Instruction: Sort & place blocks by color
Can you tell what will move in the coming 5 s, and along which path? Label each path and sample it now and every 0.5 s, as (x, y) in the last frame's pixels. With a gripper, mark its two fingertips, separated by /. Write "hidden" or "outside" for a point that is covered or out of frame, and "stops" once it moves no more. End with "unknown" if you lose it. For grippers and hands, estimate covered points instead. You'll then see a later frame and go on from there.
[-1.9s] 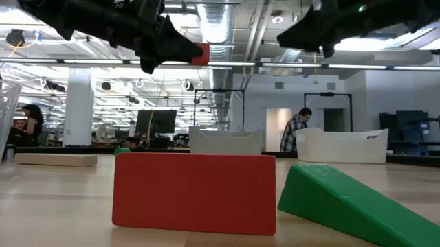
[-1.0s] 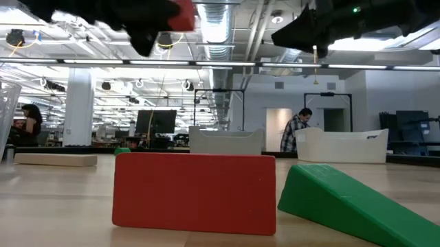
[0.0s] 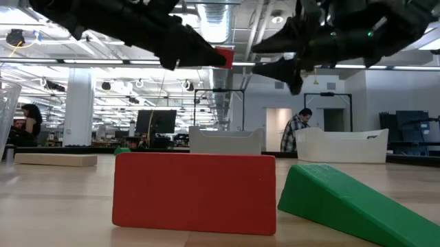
small red cube: (222, 58) (227, 54) (225, 57) (236, 57) (284, 89) (329, 121) hidden hidden hidden hidden hidden
robot's left gripper: (220, 57)/(223, 59) (228, 53)/(230, 56) (222, 56)/(224, 59) (202, 41)/(215, 47) (196, 37)/(201, 22) (198, 38)/(202, 20) (198, 41)/(202, 24) (198, 42)/(200, 21) (195, 56)/(196, 35) stops
robot's right gripper: (250, 50)/(251, 71) (226, 36)/(220, 66) (219, 46)/(216, 60) (228, 43)/(226, 55) (288, 89)/(294, 92) (317, 126)/(326, 126) (309, 118)/(322, 118) (331, 74)/(325, 85) outside outside outside

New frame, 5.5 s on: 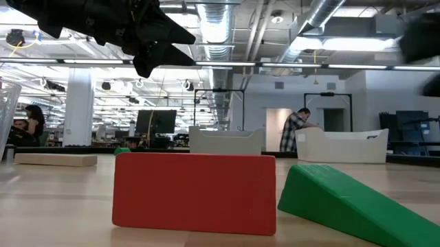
small natural wood block: hidden hidden (237, 100) (228, 115) hidden hidden hidden hidden hidden hidden hidden
robot's left gripper: (193, 61)/(194, 41) (191, 65)/(193, 49) (190, 67)/(193, 53) (190, 69)/(193, 56) (187, 75)/(192, 62) (176, 94)/(180, 74) (186, 40)/(185, 20) (183, 93)/(191, 86) (148, 112)/(157, 110) (125, 132)/(131, 133) (118, 136)/(121, 140)
robot's right gripper: outside (290, 118)/(290, 118) (248, 104)/(248, 104) (225, 115)/(227, 116) (233, 90)/(239, 94) (266, 73)/(268, 77) (276, 58)/(277, 64) (277, 60)/(277, 65) (276, 50)/(276, 56) (279, 41)/(277, 49) (282, 40)/(280, 48)

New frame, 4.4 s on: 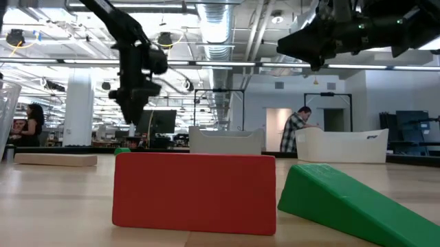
small green block: (122, 153) (122, 153) (122, 153) (122, 153) (122, 153) (122, 153) (122, 153) (123, 153) (124, 153) (131, 139) (139, 109)
robot's left gripper: (130, 124)/(137, 125) (120, 138)/(125, 141) (128, 137)/(130, 140) (138, 134)/(137, 138) (135, 135)/(131, 138) (135, 135)/(133, 139) (137, 146)/(132, 152) (127, 147)/(122, 151) (124, 152)/(117, 156) (122, 154)/(119, 155) (143, 116)/(142, 116)
robot's right gripper: (277, 42)/(276, 50) (282, 39)/(280, 47) (282, 42)/(280, 49) (283, 43)/(282, 51) (284, 42)/(282, 50) (284, 42)/(282, 50) (284, 47)/(283, 54) (286, 53)/(285, 61) (286, 55)/(285, 62) (285, 55)/(285, 62) (282, 54)/(282, 61)

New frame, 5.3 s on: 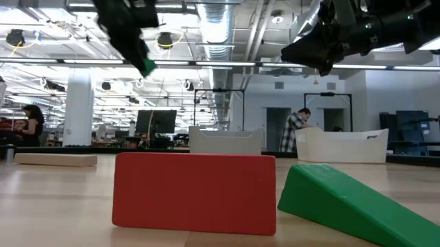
small green block: (146, 67) (65, 57) (25, 66) (1, 71) hidden hidden hidden hidden hidden hidden hidden
robot's left gripper: (148, 76)/(146, 74) (67, 69)/(58, 62) outside outside outside outside outside outside (93, 33)/(79, 9) (134, 30)/(132, 14) (127, 86)/(121, 74)
robot's right gripper: (280, 52)/(281, 59) (279, 42)/(279, 50) (279, 44)/(279, 52) (278, 46)/(278, 53) (278, 52)/(279, 59) (279, 50)/(279, 57) (279, 51)/(280, 59) (279, 51)/(280, 59) (279, 51)/(280, 59) outside/(267, 11) (230, 30)/(231, 41)

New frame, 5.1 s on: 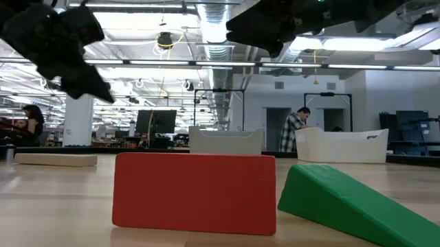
long wooden plank: (56, 160) (56, 160) (54, 160) (94, 120) (134, 81) (175, 41) (178, 37) (182, 34) (184, 38) (186, 42) hidden
robot's left gripper: (117, 99)/(110, 89) (87, 125)/(76, 122) (76, 166)/(61, 169) (114, 145)/(109, 145) (181, 44)/(180, 40) (179, 28)/(178, 22) (182, 28)/(181, 22) (187, 14)/(184, 7) (189, 19)/(187, 12) (189, 31)/(188, 18) (179, 30)/(181, 18)
robot's right gripper: (226, 27)/(227, 39) (224, 23)/(225, 37) (224, 32)/(225, 44) (223, 35)/(225, 45) (222, 41)/(225, 50) (221, 28)/(224, 42) (208, 27)/(211, 50) (175, 42)/(181, 63) (172, 51)/(175, 64) (184, 62)/(186, 69) (212, 89)/(216, 93)

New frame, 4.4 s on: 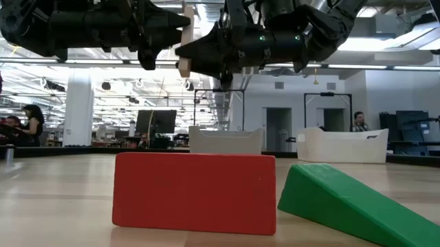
robot's left gripper: (191, 33)/(189, 21) (180, 29)/(181, 16) (177, 28)/(180, 18) (177, 30)/(181, 20) (176, 31)/(180, 21) (177, 36)/(181, 23) (177, 38)/(181, 25) (177, 41)/(181, 28) (177, 44)/(181, 31) (176, 45)/(181, 33) (177, 55)/(181, 44)
robot's right gripper: (179, 58)/(181, 65) (207, 82)/(211, 87) (230, 113)/(239, 117) (219, 88)/(228, 96) (245, 86)/(243, 96) (278, 69)/(263, 90) (363, 198)/(329, 201) (358, 147)/(332, 147) (279, 89)/(263, 95) (210, 88)/(212, 94) (176, 62)/(181, 72)

